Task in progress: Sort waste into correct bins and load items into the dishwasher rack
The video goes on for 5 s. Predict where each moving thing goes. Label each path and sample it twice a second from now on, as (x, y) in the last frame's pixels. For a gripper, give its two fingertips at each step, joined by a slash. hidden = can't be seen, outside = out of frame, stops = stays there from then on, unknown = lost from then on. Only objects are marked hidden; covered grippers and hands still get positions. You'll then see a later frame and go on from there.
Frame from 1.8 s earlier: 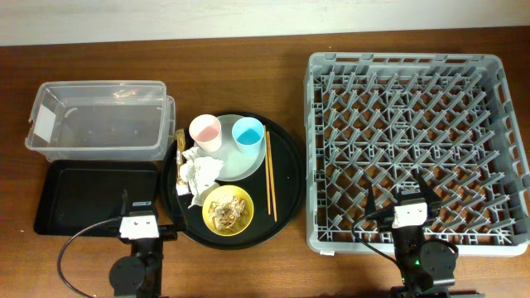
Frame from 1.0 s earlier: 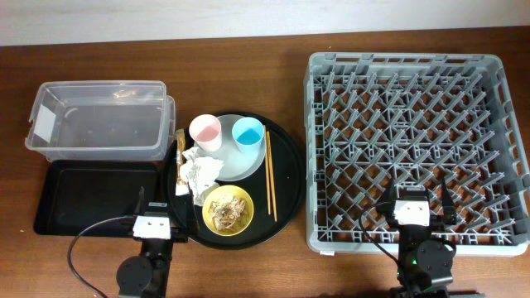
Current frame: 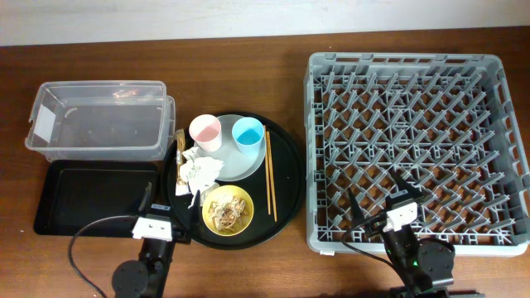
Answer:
crumpled white napkin: (200, 175) (200, 175) (200, 175) (200, 175) (200, 175) (200, 176) (165, 150) (121, 116) (131, 122) (137, 126) (137, 127)
gold and brown wrapper: (181, 162) (183, 161) (183, 161) (183, 161) (183, 161) (183, 161) (183, 161) (183, 161) (183, 161) (184, 164) (142, 133)
robot's left gripper: (151, 184)/(197, 191) (159, 103)/(208, 117) (154, 151)/(185, 143) (167, 154)/(199, 150) (183, 178)/(204, 173) (194, 173)/(221, 173) (202, 142)/(203, 142) (110, 96)/(110, 96) (159, 139)/(159, 139) (179, 183)/(199, 178) (132, 110)/(132, 110)
robot's right gripper: (353, 188)/(395, 174) (370, 126)/(409, 117) (319, 147)/(340, 146) (316, 154)/(318, 154) (310, 143)/(326, 142) (311, 144)/(327, 142) (313, 144)/(330, 143) (308, 146)/(336, 143) (302, 147)/(342, 142) stops

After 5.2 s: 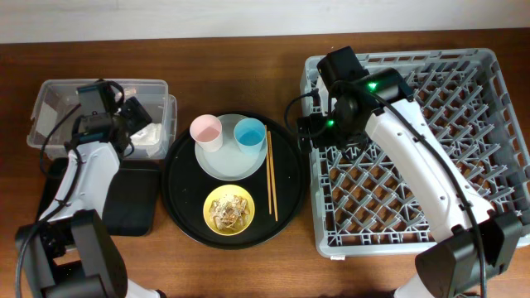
yellow bowl: (228, 210) (228, 210) (228, 210) (141, 171) (104, 172) (90, 171) (150, 169) (197, 188) (199, 201) stops
food scraps: (228, 212) (228, 212) hidden (133, 171) (104, 184) (100, 196) (98, 201) stops
robot's left gripper: (117, 124)/(140, 110) (245, 196)/(255, 197) (254, 213)/(256, 214) (170, 158)/(170, 158) (103, 156)/(103, 156) (72, 168)/(72, 168) (115, 154)/(115, 154) (221, 194)/(221, 194) (128, 157)/(167, 140) (110, 163)/(150, 141) (110, 164)/(151, 142)
robot's right gripper: (302, 147)/(342, 142) (302, 147)/(342, 142) (302, 147)/(342, 142) (302, 147)/(342, 142) (302, 147)/(342, 143) (302, 147)/(342, 143) (302, 147)/(342, 143) (269, 134)/(293, 131) (228, 150)/(246, 139) (225, 152)/(237, 142) (239, 148)/(243, 145)

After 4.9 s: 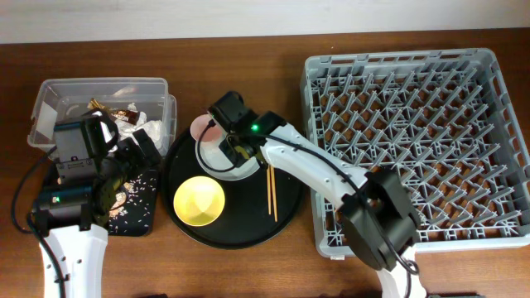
blue cup: hidden (289, 88) (312, 109) (333, 119) (333, 119) (333, 119) (333, 119) (333, 119) (333, 119) hidden (333, 119)
pink cup: (207, 132) (207, 132) (207, 132) (207, 132) (207, 132) (207, 132) hidden (318, 156) (331, 144) (335, 153) (335, 156)
robot's right gripper: (235, 149)/(246, 140) (285, 95)/(285, 95) (315, 114)/(315, 114) (347, 110)/(353, 110) (258, 182)/(271, 177) (200, 148)/(216, 132) (198, 150)/(205, 140) (305, 154)/(305, 154) (324, 157)/(324, 157) (350, 141)/(354, 141) (267, 194)/(277, 192)

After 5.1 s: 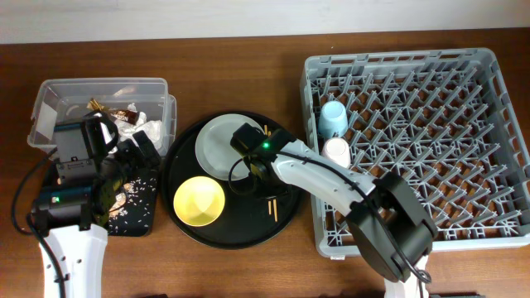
wooden chopstick: (272, 176) (272, 176) (272, 176) (284, 146) (363, 104) (359, 130) (357, 140) stops
pale grey plate: (231, 147) (230, 147) (230, 147) (230, 147) (230, 147) (230, 147) (230, 147) (230, 147) (227, 148) (220, 150) (219, 150)
robot's right gripper: (271, 195)/(279, 193) (275, 193)/(280, 192) (275, 192)/(280, 191) (282, 189)/(283, 189) (363, 124)/(363, 124) (371, 138)/(382, 138) (290, 148)/(303, 146) (266, 181)/(275, 179) (267, 182)/(271, 181) (283, 164)/(283, 164) (284, 156)/(293, 154)

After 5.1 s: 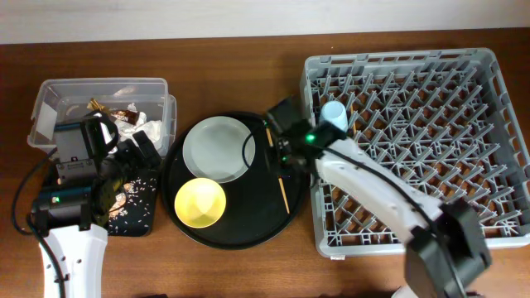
yellow bowl: (200, 203) (200, 203) (200, 203) (200, 203) (200, 203) (199, 203) (197, 207) (195, 211) (197, 207) (201, 208) (226, 201)
wooden chopstick: (277, 170) (277, 170) (313, 128) (372, 127) (359, 142) stops
robot's right gripper: (279, 164)/(288, 162) (275, 175)/(280, 174) (313, 127)/(313, 127) (375, 131)/(376, 131) (320, 144)/(331, 142) (194, 238)/(204, 218) (192, 223)/(199, 211) (233, 219)/(240, 208) (184, 233)/(192, 219) (189, 237)/(193, 229) (209, 237)/(209, 236)

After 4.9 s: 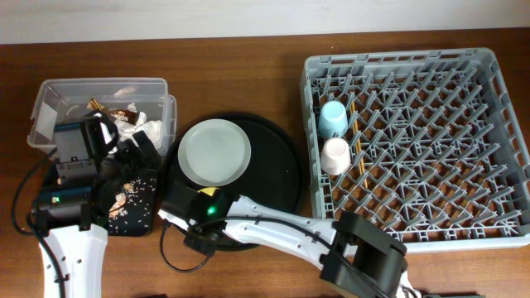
yellow bowl: (207, 211) (301, 162) (330, 192) (350, 217) stops
pale grey plate: (214, 152) (213, 154) (213, 154) (213, 154) (213, 154) (236, 144) (351, 93) (379, 96) (373, 90) stops
robot's right gripper: (203, 236)/(203, 236) (293, 163)/(293, 163) (348, 177)/(348, 177) (388, 156)/(390, 164) (260, 138)/(276, 130) (243, 150)/(246, 148) (395, 61)/(395, 61) (413, 83)/(413, 83) (364, 81)/(403, 71) (325, 65)/(370, 59) (453, 187)/(521, 191)

